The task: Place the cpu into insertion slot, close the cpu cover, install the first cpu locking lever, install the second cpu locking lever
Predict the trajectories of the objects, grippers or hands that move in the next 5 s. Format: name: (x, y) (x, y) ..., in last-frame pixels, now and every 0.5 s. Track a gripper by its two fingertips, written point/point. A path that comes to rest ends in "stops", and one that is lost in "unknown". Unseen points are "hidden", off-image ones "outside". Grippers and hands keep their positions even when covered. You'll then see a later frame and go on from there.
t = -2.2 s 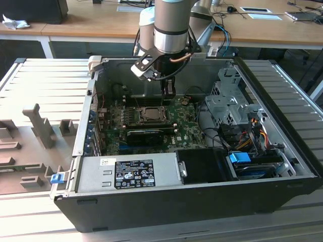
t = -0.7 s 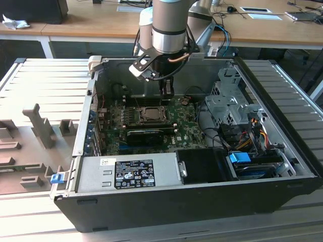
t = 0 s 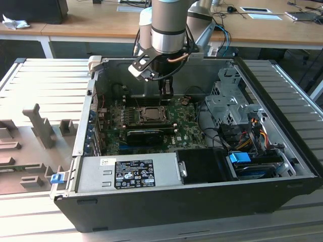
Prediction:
gripper: (165, 109)/(165, 109) (164, 109)/(164, 109) (164, 109)/(164, 109) (162, 109)/(162, 109) (158, 109)/(158, 109) (157, 109)/(156, 109) (156, 109)/(156, 109) (156, 109)/(156, 109) (156, 108)/(156, 108) stops

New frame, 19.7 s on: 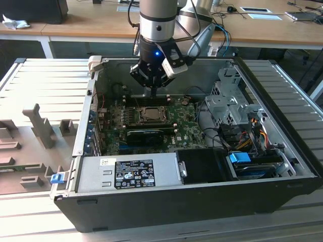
gripper: (154, 101)/(154, 101) (153, 101)/(153, 101) (153, 101)/(152, 101) (152, 101)/(151, 101) (151, 101)/(151, 101) (151, 101)/(151, 101) (150, 101)/(150, 101) (150, 101)/(150, 101) (150, 101)/(150, 101) (149, 101)/(148, 101) (147, 101)/(147, 102)

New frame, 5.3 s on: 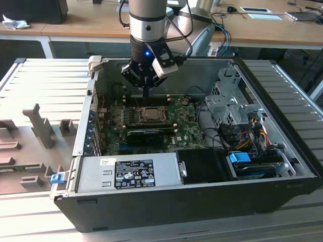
metal cpu locking lever: (137, 104) (137, 104) (137, 104) (137, 104) (137, 104) (137, 104) (137, 104) (140, 105) (142, 105) (145, 106) (147, 107)
gripper: (146, 102)/(146, 102) (146, 102)/(145, 102) (145, 102)/(144, 102) (144, 102)/(144, 102) (143, 102)/(143, 102) (140, 102)/(140, 102) (133, 104)/(133, 104) (130, 102)/(130, 102) (129, 99)/(129, 99) (133, 99)/(133, 99) (141, 98)/(141, 98)

